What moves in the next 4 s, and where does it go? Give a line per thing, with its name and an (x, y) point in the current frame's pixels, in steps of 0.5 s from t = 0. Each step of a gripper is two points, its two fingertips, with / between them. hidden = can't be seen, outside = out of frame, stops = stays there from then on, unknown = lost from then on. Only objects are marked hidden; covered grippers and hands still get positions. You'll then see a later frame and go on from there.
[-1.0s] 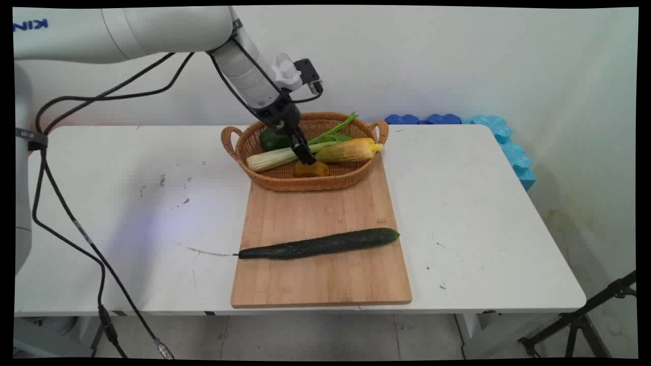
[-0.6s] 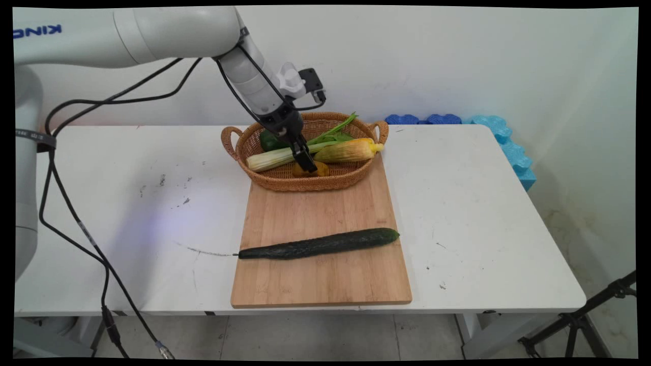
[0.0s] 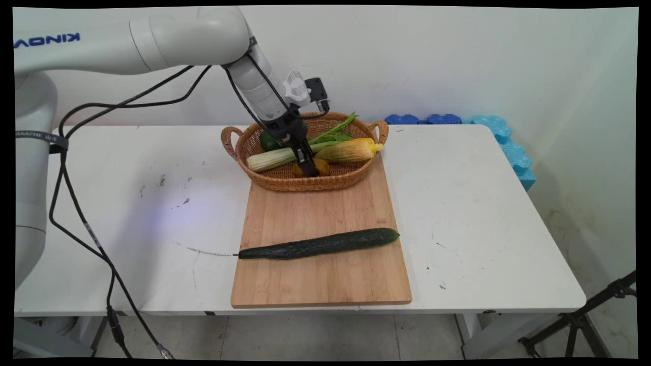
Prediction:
yellow-brown potato: (311, 169) (312, 166) (313, 153) (313, 131) (318, 160) (322, 194) (320, 241) (320, 262) (320, 267)
robot gripper: (312, 176)/(313, 164) (314, 171)/(314, 162) (316, 156)/(315, 148) (320, 133)/(318, 126) (323, 164)/(322, 154) (326, 199)/(325, 186) (323, 247)/(323, 233) (321, 269)/(323, 255) (321, 274)/(323, 260)

